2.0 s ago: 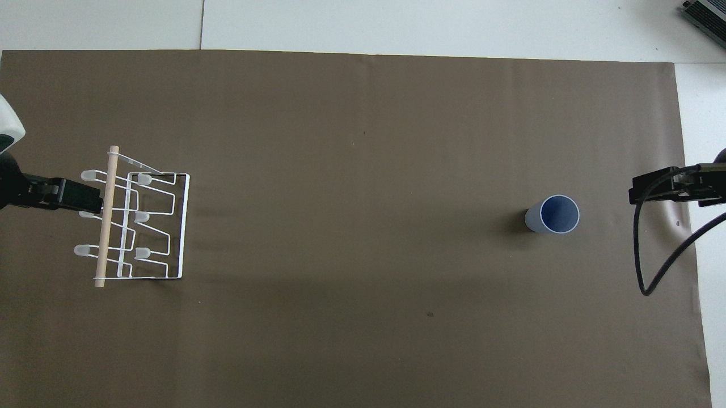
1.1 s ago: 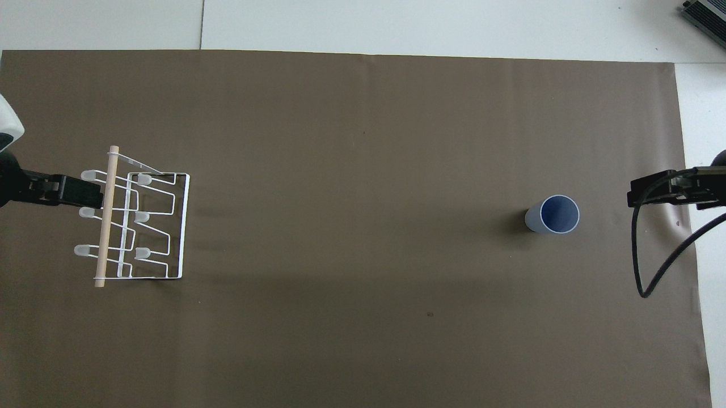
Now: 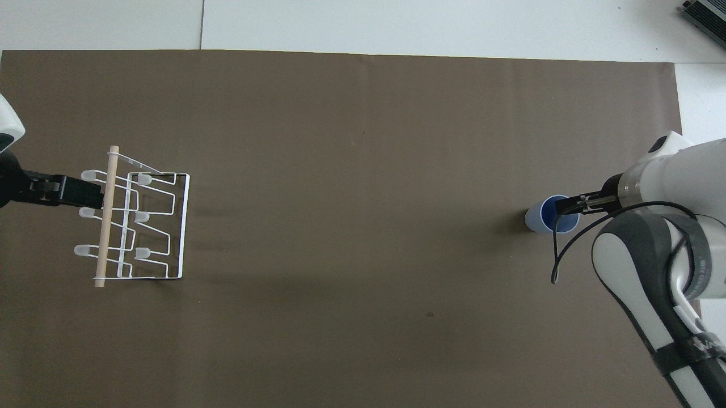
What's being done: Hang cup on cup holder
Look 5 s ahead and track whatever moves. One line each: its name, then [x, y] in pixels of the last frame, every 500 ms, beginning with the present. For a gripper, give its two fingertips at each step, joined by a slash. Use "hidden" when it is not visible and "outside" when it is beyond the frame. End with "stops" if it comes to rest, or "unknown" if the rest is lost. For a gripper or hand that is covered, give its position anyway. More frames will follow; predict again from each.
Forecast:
blue cup: [552, 214] [552, 214] [552, 214] [551, 214] [541, 215] [523, 203] [490, 185] [431, 185] [369, 191] [317, 199] [304, 202]
robot's left gripper: [95, 199]/[29, 194] [95, 199]/[29, 194] [95, 200]/[29, 194] [96, 200]/[30, 195] [96, 200]/[30, 195] [95, 200]/[28, 195] [82, 199]/[15, 195] [84, 199]/[23, 179] [128, 215]/[89, 172] [195, 247]/[178, 187] [236, 251]/[228, 187]
robot's right gripper: [607, 201]/[561, 208] [605, 205]/[562, 215] [593, 208]/[558, 215] [579, 214]/[564, 217] [562, 213]/[560, 213] [545, 188]/[543, 187] [498, 186]/[497, 185] [439, 198]/[438, 197] [367, 208]/[367, 207] [331, 215]/[330, 214] [331, 216]/[331, 214]

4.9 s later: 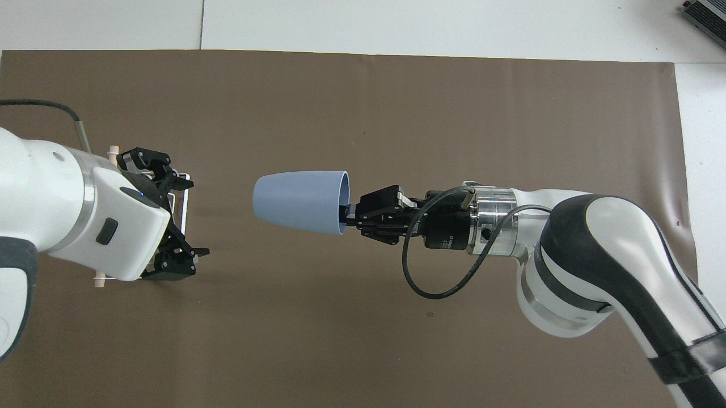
blue cup: [303, 202] [305, 203] [305, 203] [305, 203] [307, 204] [312, 205] [313, 209] [289, 223] [246, 219] [159, 196] hidden
robot's left gripper: [222, 252]/[214, 189] [248, 247]/[240, 182] [261, 238]/[250, 173] [294, 238]/[280, 173] [304, 231]/[289, 177] [306, 233]/[290, 180] [302, 244]/[287, 197] [251, 254]/[238, 208] [163, 234]/[148, 188] [122, 216]/[111, 171] [97, 188]/[95, 144]
robot's right gripper: [331, 215]/[331, 213] [332, 217]/[332, 215] [332, 217]/[332, 216] [333, 217]/[332, 215] [335, 217]/[334, 216] [337, 218]/[337, 216] [348, 224]/[344, 202] [418, 216]/[405, 195] [494, 204]/[459, 198] [565, 205]/[519, 204] [629, 211]/[580, 204]

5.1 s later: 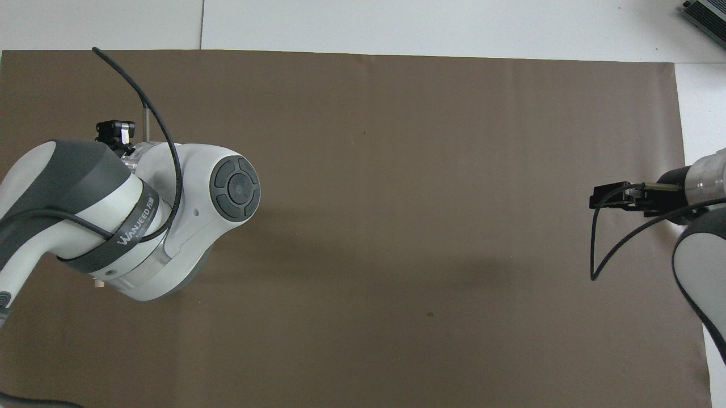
robot's left gripper: [93, 188]/[91, 145] [105, 193]/[105, 152] [110, 194]/[112, 154] [105, 196]/[107, 145] [108, 200]/[108, 148] [122, 204]/[108, 151] [147, 204]/[115, 158] [149, 200]/[99, 170] [127, 201]/[69, 186] [96, 214]/[32, 203] [64, 204]/outside
robot's right gripper: [642, 210]/[592, 202] [721, 197]/[658, 186] [685, 192]/[622, 181] [709, 188]/[641, 180] [705, 188]/[638, 182] [705, 188]/[638, 182] [699, 191]/[633, 185] stops

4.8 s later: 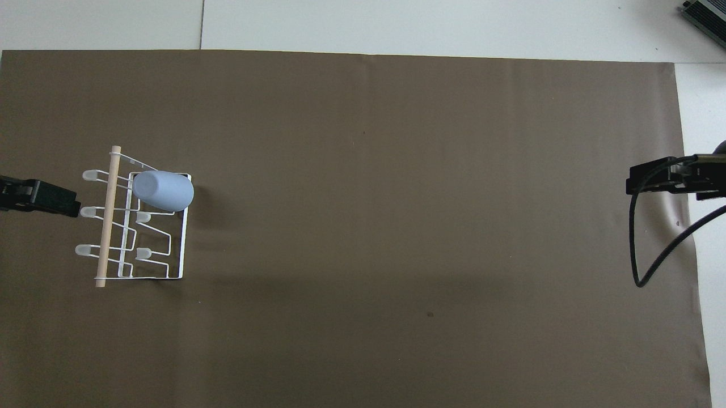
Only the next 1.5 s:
robot's left gripper: [71, 208]/[6, 202] [65, 204]/outside [64, 204]/outside [48, 203]/outside

